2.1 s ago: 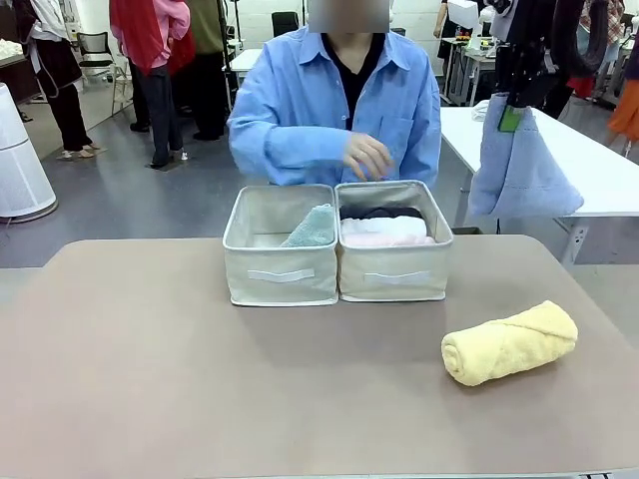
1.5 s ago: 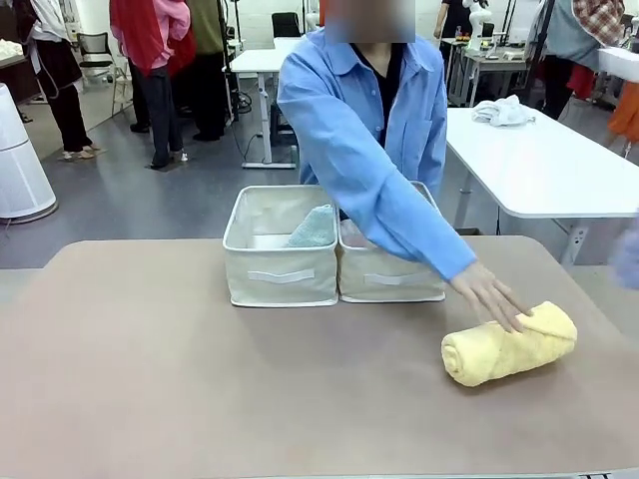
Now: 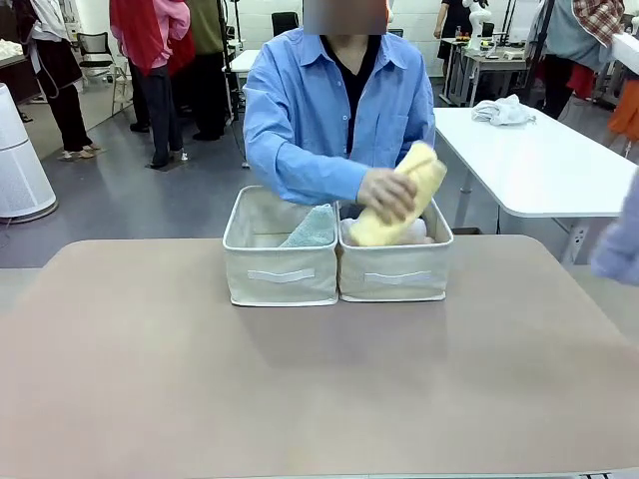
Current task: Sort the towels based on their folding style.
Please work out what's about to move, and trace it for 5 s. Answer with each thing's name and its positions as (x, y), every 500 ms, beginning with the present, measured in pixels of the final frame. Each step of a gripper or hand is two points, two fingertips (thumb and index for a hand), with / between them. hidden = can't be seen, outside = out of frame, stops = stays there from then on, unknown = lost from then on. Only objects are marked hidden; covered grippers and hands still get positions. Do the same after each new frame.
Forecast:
yellow rolled towel: (398, 196) (398, 227) (398, 253) (396, 259) stops
blue triangle-folded towel: (633, 236) (572, 211) (523, 191) (523, 191) (518, 187) (468, 170) (366, 143) (362, 140) (333, 141) (294, 152) (277, 175)
human hand on the left: (402, 183)/(416, 195) (401, 218)/(416, 230) (401, 246)/(416, 260) (400, 232)/(412, 244) (392, 205)/(404, 215) outside outside outside outside outside outside
robot's right gripper: outside (516, 144)/(518, 148) (510, 144)/(512, 147) (511, 143)/(513, 147) (510, 143)/(512, 147) (442, 108)/(443, 112) (349, 100)/(348, 104) (343, 96)/(343, 100) (318, 89)/(318, 94) (276, 115)/(275, 120) (258, 133)/(258, 138)

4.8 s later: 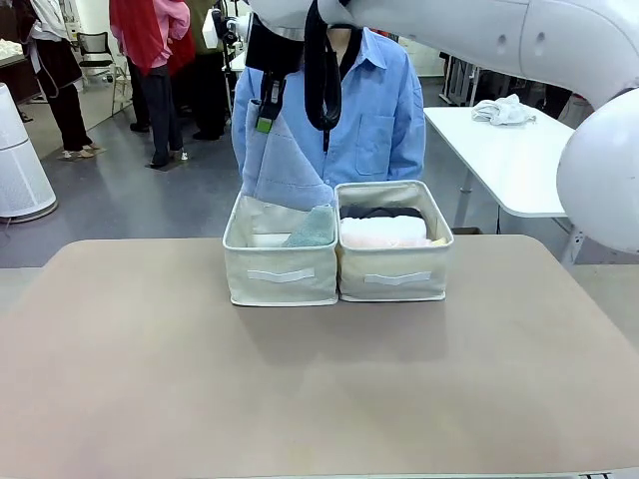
blue triangle-folded towel: (280, 167) (274, 187) (272, 203) (270, 217) (267, 226) stops
robot's right gripper: (262, 126)/(262, 131) (258, 149)/(258, 153) (258, 168)/(258, 172) (256, 182)/(256, 186) (254, 199)/(254, 203) (253, 209)/(253, 213) (252, 205)/(253, 216) (252, 196)/(254, 217) (252, 186)/(254, 209) (252, 178)/(254, 202) (269, 165)/(269, 187)

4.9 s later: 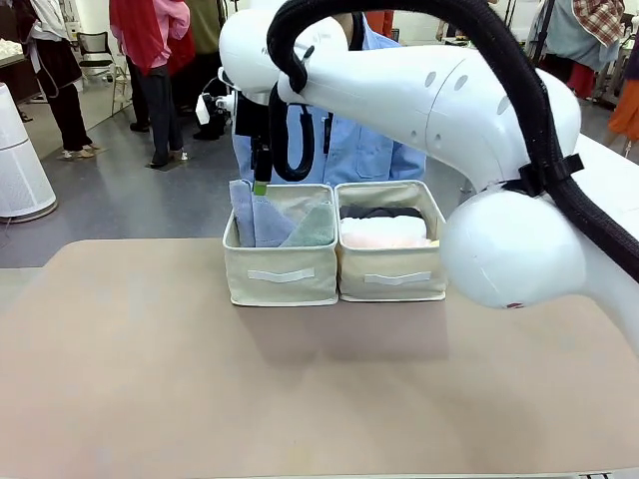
robot's right gripper: (259, 170)/(260, 193) (333, 137)/(330, 155) (433, 182)/(430, 201) (465, 163)/(459, 192) (464, 167)/(460, 195) (469, 162)/(467, 189) (547, 119)/(560, 149) (596, 154)/(618, 184) (612, 163)/outside (615, 165)/outside (615, 165)/outside

